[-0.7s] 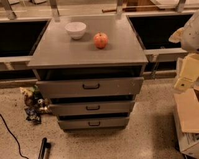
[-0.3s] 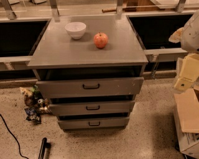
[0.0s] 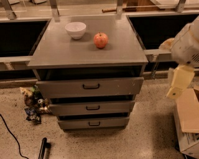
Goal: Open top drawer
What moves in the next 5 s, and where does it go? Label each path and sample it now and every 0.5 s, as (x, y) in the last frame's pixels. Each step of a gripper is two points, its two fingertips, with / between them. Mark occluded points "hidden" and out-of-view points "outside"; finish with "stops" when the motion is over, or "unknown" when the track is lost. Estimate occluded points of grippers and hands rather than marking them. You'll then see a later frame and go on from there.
gray drawer with black handle: (90, 83) (90, 83) (90, 83) (90, 83) (90, 83) (90, 83) (90, 83) (90, 83) (90, 83) (90, 86) (90, 90)
robot gripper with yellow fingers: (159, 48)/(170, 98) (141, 66)/(154, 111) (134, 71)/(148, 116) (126, 73)/(139, 113) (121, 74)/(131, 111) (119, 75)/(126, 109) (118, 74)/(124, 106) (118, 73)/(122, 102) (116, 76)/(119, 99) (116, 81)/(117, 96) (117, 89)/(118, 97)

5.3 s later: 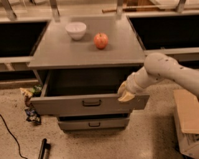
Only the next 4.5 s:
gray drawer with black handle: (90, 92) (90, 91) (90, 91) (90, 91) (90, 91) (90, 92) (90, 93) (90, 97) (90, 102) (90, 101)
robot gripper with yellow fingers: (118, 93)/(119, 100) (117, 91)/(118, 99) (117, 88)/(119, 102) (116, 86)/(121, 107) (114, 81)/(124, 114) (113, 89)/(123, 119) (113, 95)/(119, 116) (115, 102)/(117, 115) (116, 111)/(119, 122) (114, 101)/(123, 128)

